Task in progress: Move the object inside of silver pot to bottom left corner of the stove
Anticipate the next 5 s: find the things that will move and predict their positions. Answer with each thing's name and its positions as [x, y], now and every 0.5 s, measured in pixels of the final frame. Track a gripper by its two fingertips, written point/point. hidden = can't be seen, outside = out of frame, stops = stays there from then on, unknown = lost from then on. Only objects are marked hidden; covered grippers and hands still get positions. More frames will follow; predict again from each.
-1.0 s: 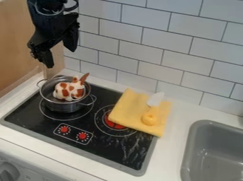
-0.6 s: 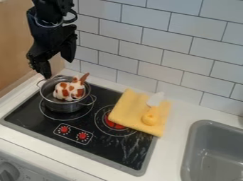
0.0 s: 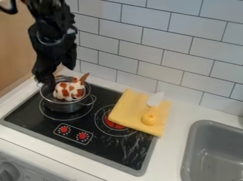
white and brown plush dog: [70, 90] [70, 90] [68, 92] [68, 92] [68, 91] [70, 87] [71, 77] [79, 67] [110, 90] [135, 117] [137, 133]
silver pot: [66, 94] [65, 94] [62, 96] stops
black robot gripper: [52, 88]/[71, 70] [51, 100]/[69, 82] [49, 103]/[66, 85] [51, 103]/[65, 88] [52, 104]/[64, 91] [53, 99]/[65, 86] [53, 88]/[65, 75] [60, 80]/[73, 65] [91, 101]/[105, 86] [115, 123]/[130, 109] [116, 138]/[134, 125]

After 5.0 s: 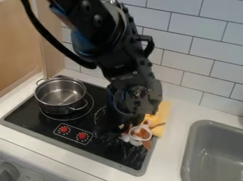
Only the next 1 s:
white and brown plush dog: [137, 133] [131, 146] [129, 148]
black robot gripper: [116, 138]/[134, 125] [109, 147]/[139, 130] [107, 144]/[139, 128]

